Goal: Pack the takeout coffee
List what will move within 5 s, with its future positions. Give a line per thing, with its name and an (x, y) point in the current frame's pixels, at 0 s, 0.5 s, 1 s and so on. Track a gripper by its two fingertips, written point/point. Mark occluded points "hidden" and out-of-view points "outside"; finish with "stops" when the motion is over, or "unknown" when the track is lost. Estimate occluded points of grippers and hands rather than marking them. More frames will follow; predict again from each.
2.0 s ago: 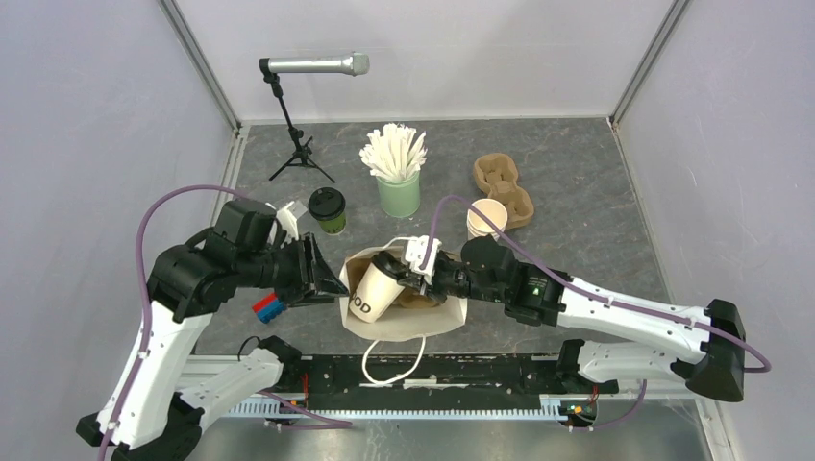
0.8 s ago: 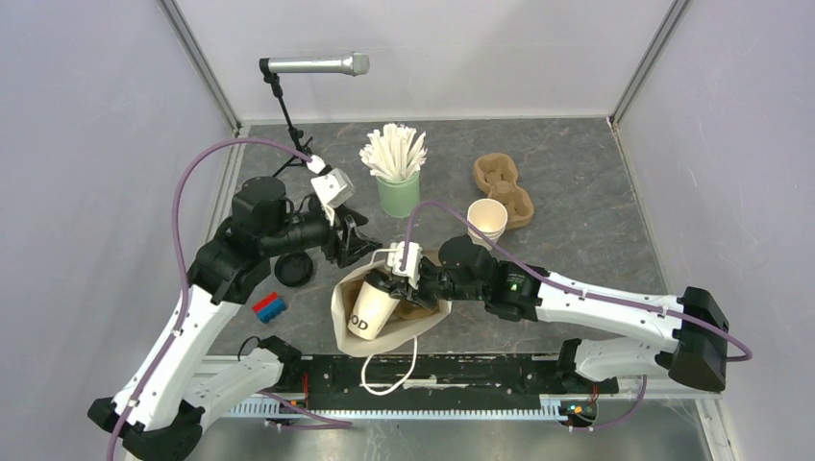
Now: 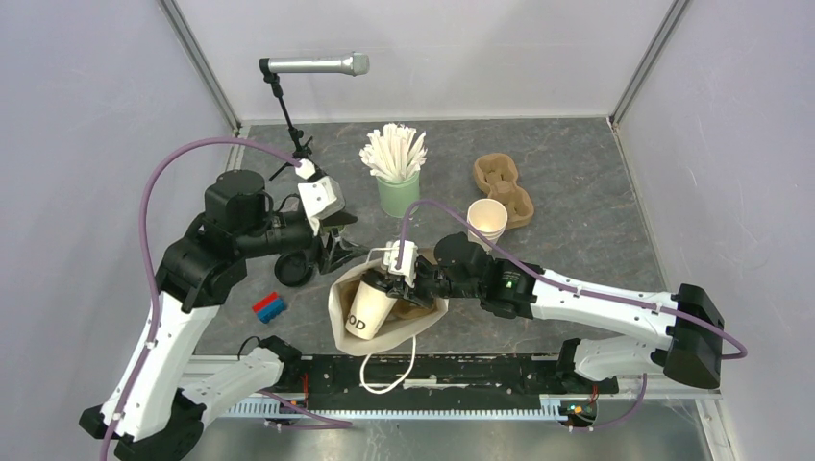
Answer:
brown paper bag: (388, 299) (388, 299) (387, 297) (383, 276) (378, 271) (376, 277) (373, 280) (367, 278) (361, 276) stops
white coffee cup with black lid: (371, 304) (371, 304) (369, 303) (371, 281) (379, 261) (405, 224) (435, 207) (451, 241) (467, 275) hidden hidden
robot's left gripper: (358, 219)/(369, 248) (374, 230)/(380, 257) (382, 233)/(382, 233) (378, 225)/(378, 225) (371, 224)/(371, 224) (359, 228)/(359, 228) (349, 227)/(349, 227) (337, 228)/(337, 228) (331, 231)/(331, 231) stops
robot's right gripper: (387, 293)/(388, 287) (387, 293)/(388, 287) (387, 292)/(387, 287) (388, 271)/(389, 266) (400, 251)/(402, 245) (427, 219)/(430, 213) (466, 204)/(471, 199) (485, 219)/(490, 215) (475, 256)/(479, 252) (491, 272)/(494, 269) (496, 279)/(499, 275)

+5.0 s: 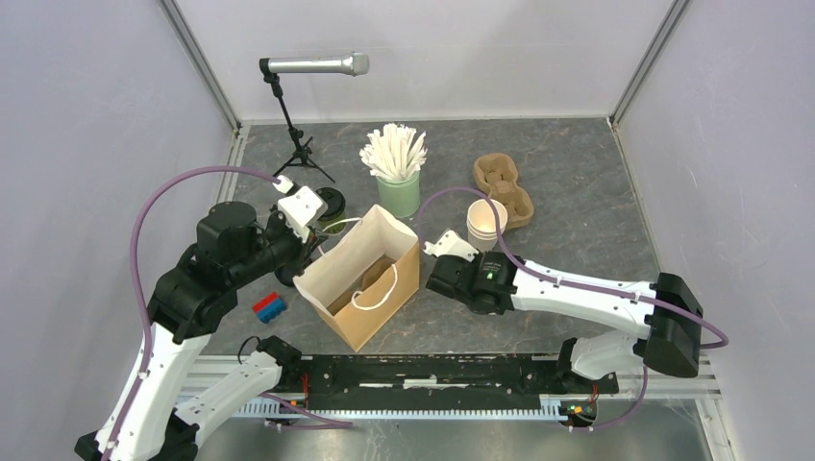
white coffee cup with black lid: hidden hidden (497, 289) (497, 289) (497, 289) (497, 289) (497, 289) (497, 289) (497, 289) (495, 283) (490, 266)
robot's left gripper: (328, 234)/(328, 234) (330, 234)/(330, 234) (331, 229)/(338, 237) (310, 214)/(346, 234) (283, 231)/(322, 241) (277, 237)/(317, 244) (276, 238)/(317, 245) (277, 238)/(317, 245) (277, 238)/(318, 245) (278, 240)/(318, 246) (274, 266)/(309, 260)
robot's right gripper: (495, 279)/(499, 275) (483, 289)/(490, 282) (464, 283)/(488, 266) (481, 271)/(516, 254) (487, 280)/(518, 262) (485, 281)/(514, 262) (487, 284)/(515, 265) stops

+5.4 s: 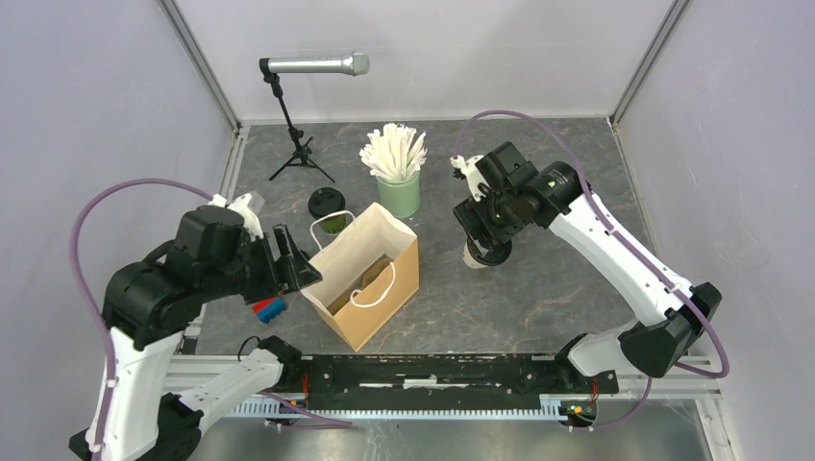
brown paper bag: (360, 276) (364, 273) (375, 269) (388, 267) (389, 263) (379, 262) (376, 264) (381, 263) (391, 262) (393, 270) (395, 275)
white coffee cup with black lid: (485, 250) (474, 208) (445, 203) (425, 233) (413, 256) (403, 267) (398, 267) (396, 264) hidden hidden hidden
robot's left gripper: (290, 284)/(320, 275) (311, 296)/(327, 291) (327, 279)/(327, 279) (346, 269)/(346, 269) (347, 260)/(348, 260) (315, 257)/(337, 258) (305, 273)/(325, 272) (338, 266)/(338, 266) (348, 267)/(348, 267) (325, 276)/(343, 277) (329, 304)/(345, 303)
robot's right gripper: (476, 249)/(502, 230) (470, 197)/(499, 175) (455, 213)/(475, 182) (440, 242)/(451, 205) (431, 272)/(439, 235) (406, 285)/(411, 246) (409, 287)/(413, 248) (400, 272)/(405, 232) (400, 274)/(400, 236) (391, 297)/(389, 259) (393, 296)/(392, 259)

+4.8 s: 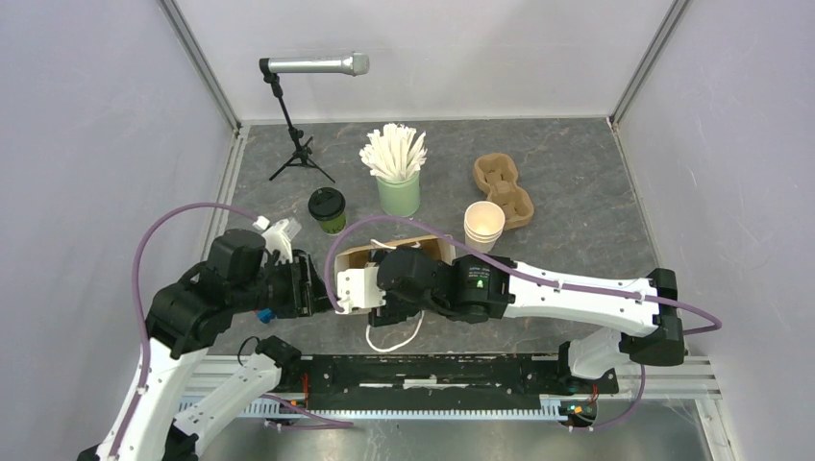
brown paper bag: (395, 275) (394, 276) (392, 279) (392, 281) (393, 276) (393, 269) (390, 269) (386, 269) (383, 272) (381, 267) (376, 263)
robot's left gripper: (324, 303)/(341, 302) (336, 293)/(350, 292) (344, 283)/(344, 283) (338, 293)/(350, 296) (346, 296)/(346, 296) (346, 298)/(346, 298) (345, 298)/(345, 298) (340, 297)/(340, 297) (336, 295)/(336, 295) stops
robot's right gripper: (392, 297)/(391, 260) (392, 293)/(391, 256) (393, 299)/(386, 264) (395, 303)/(387, 268) (396, 295)/(388, 261) (389, 283)/(383, 250) (382, 277)/(379, 244) (381, 285)/(377, 251) (387, 294)/(385, 260) (378, 285)/(376, 252) (371, 281)/(371, 248)

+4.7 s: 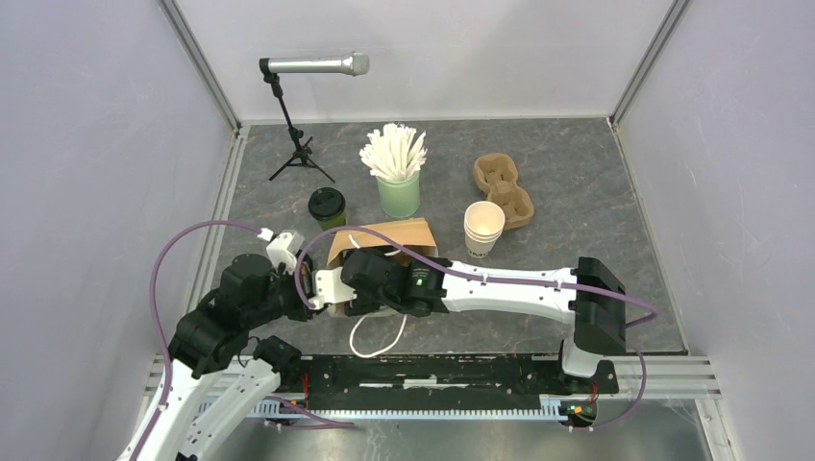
brown paper bag: (381, 266) (372, 260) (366, 260) (369, 258) (376, 257) (379, 257) (376, 255) (370, 253) (371, 253) (376, 255) (391, 260)
robot's left gripper: (336, 297)/(336, 297) (332, 293)/(332, 293) (322, 290)/(327, 290) (313, 287)/(329, 285) (337, 274)/(337, 274) (340, 279)/(340, 279) (338, 283)/(338, 283) (325, 287)/(332, 287) (307, 275)/(325, 271) (324, 267)/(336, 265) (354, 267)/(354, 267)
robot's right gripper: (373, 284)/(371, 252) (369, 274)/(371, 242) (368, 273)/(373, 241) (374, 270)/(380, 238) (390, 276)/(398, 244) (386, 273)/(386, 240) (365, 270)/(361, 237) (362, 272)/(359, 240) (367, 273)/(366, 241) (375, 276)/(375, 244) (387, 289)/(387, 256)

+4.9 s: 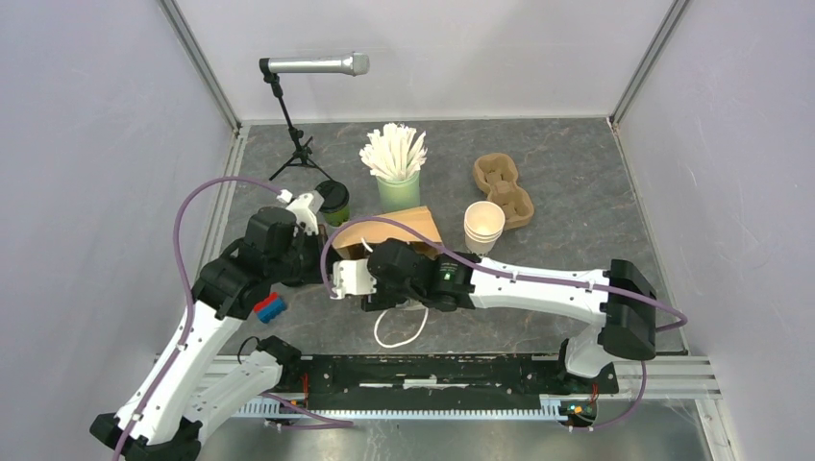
brown paper bag: (388, 259) (410, 276) (419, 265) (418, 265) (415, 264) (413, 258) (412, 248) (411, 246) (407, 242) stops
robot's left gripper: (350, 266)/(350, 266) (370, 273)/(370, 273) (367, 263)/(376, 267) (351, 273)/(364, 273) (353, 284)/(366, 283) (364, 278)/(364, 278) (367, 278)/(367, 278) (368, 277)/(368, 277) (365, 278)/(365, 278) stops
robot's right gripper: (385, 288)/(385, 254) (400, 298)/(399, 264) (408, 290)/(408, 256) (401, 290)/(401, 256) (400, 287)/(401, 253) (393, 281)/(394, 248) (400, 265)/(401, 232) (396, 260)/(396, 227) stops

